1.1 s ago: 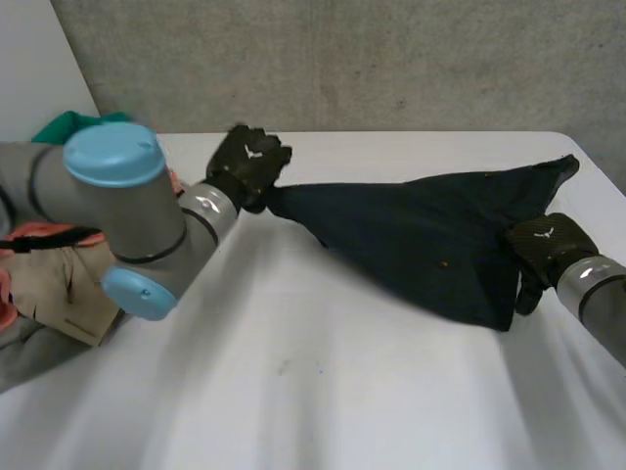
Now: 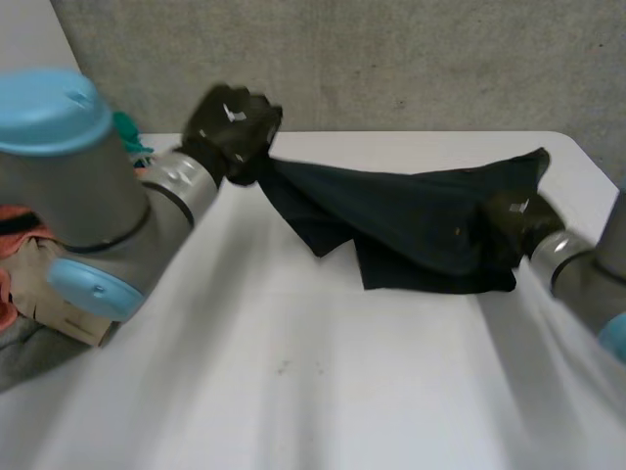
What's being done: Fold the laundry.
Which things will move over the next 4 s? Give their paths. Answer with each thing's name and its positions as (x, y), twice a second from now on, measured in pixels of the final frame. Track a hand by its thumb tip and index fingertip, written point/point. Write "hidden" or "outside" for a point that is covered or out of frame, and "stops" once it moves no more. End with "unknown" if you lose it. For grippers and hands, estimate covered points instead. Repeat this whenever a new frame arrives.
dark navy shorts: (416, 221) (367, 216) (360, 236) (361, 249) (360, 246) (364, 245) (381, 247) (378, 257) (377, 262)
left robot hand: (258, 173)/(269, 161) outside outside (234, 208)/(246, 127) (270, 373)/(285, 334) (256, 339)/(268, 321) (216, 291)/(232, 272) (254, 234)/(266, 218) (277, 200)/(287, 186)
right robot hand: (491, 261)/(478, 242) outside outside (462, 216)/(431, 149) (489, 306)/(456, 263) (491, 283)/(470, 260) (528, 264)/(507, 240) (489, 238)/(473, 217) (466, 222)/(453, 204)

